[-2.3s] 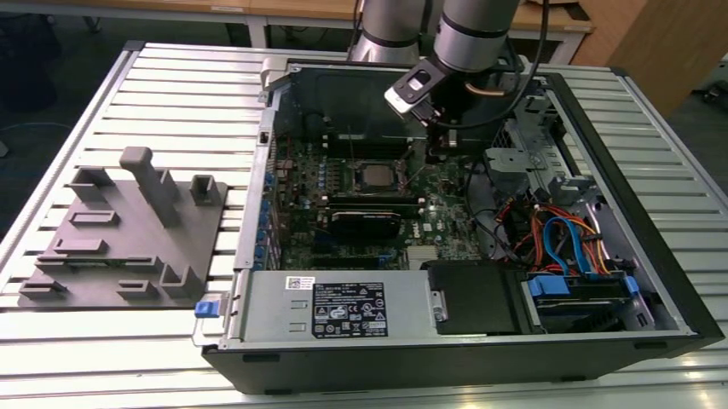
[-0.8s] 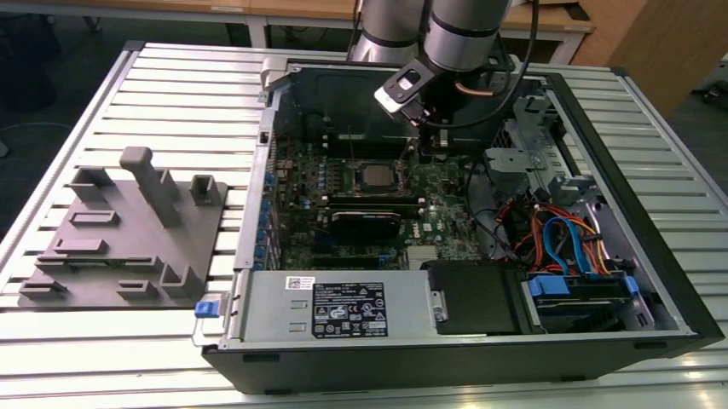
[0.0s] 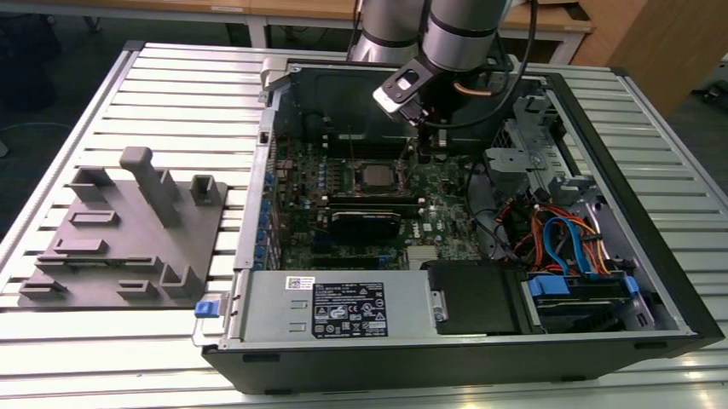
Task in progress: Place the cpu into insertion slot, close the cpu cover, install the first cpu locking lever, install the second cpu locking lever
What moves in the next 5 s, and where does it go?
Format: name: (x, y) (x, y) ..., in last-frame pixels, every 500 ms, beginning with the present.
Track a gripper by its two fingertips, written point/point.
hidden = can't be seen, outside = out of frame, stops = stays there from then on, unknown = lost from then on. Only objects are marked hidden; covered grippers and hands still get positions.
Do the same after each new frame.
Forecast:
metal cpu socket cover: (405, 160) (404, 160) (404, 160) (404, 160) (403, 160) (403, 160) (402, 159) (400, 160) (395, 163) (390, 167) (384, 171)

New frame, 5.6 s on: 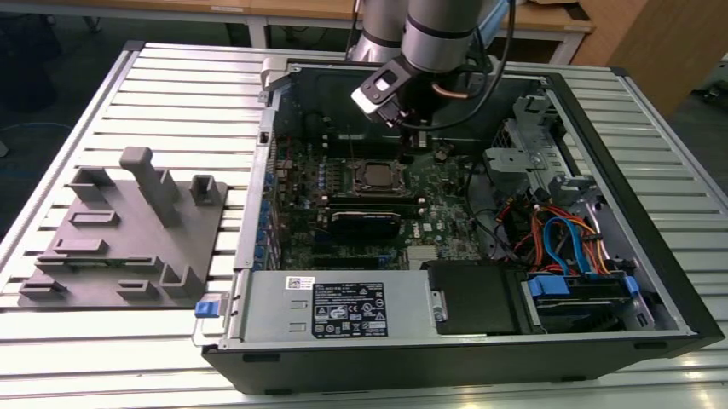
gripper: (403, 167)/(403, 167) (401, 168)/(401, 168) (400, 169)/(400, 168) (400, 169)/(400, 168) (400, 169)/(400, 168) (399, 169)/(399, 169) (398, 170)/(398, 170) (393, 172)/(393, 172) (388, 174)/(388, 174) (380, 176)/(380, 175) (372, 176)/(372, 176)

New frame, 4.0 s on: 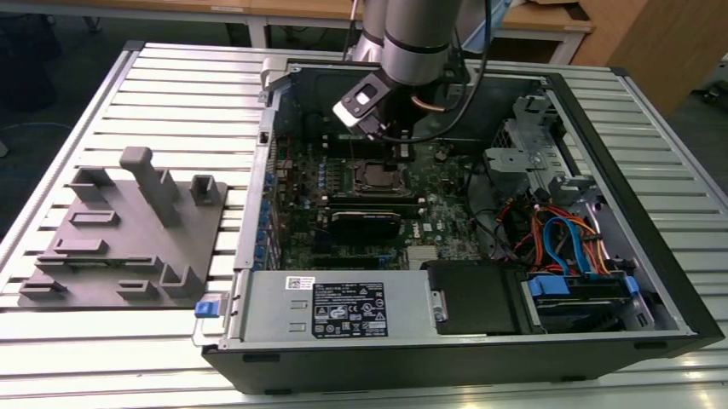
gripper: (388, 174)/(388, 174) (380, 176)/(380, 175) (372, 176)/(372, 176) (366, 177)/(365, 177) (362, 179)/(362, 179) (362, 180)/(362, 180) (361, 181)/(361, 181) (361, 181)/(361, 181) (362, 179)/(361, 179) (365, 179)/(365, 179) (373, 179)/(373, 179)

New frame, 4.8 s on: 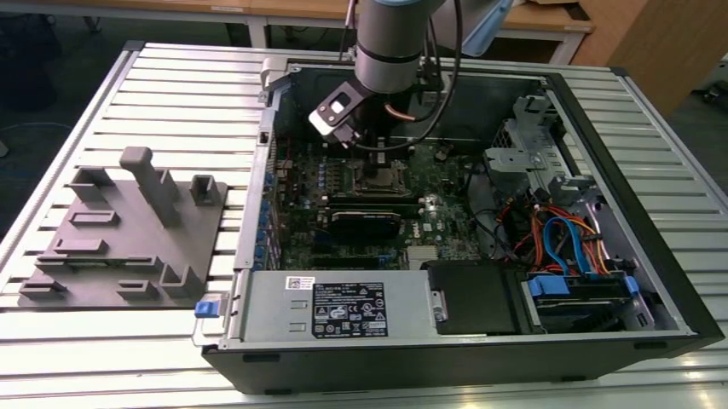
gripper: (370, 179)/(370, 179) (377, 179)/(377, 179) (379, 179)/(379, 179) (379, 179)/(379, 178) (379, 178)/(379, 178) (380, 177)/(380, 177) (380, 176)/(380, 176) (380, 174)/(380, 174) (381, 171)/(381, 171) (381, 168)/(381, 168) (382, 165)/(382, 165)

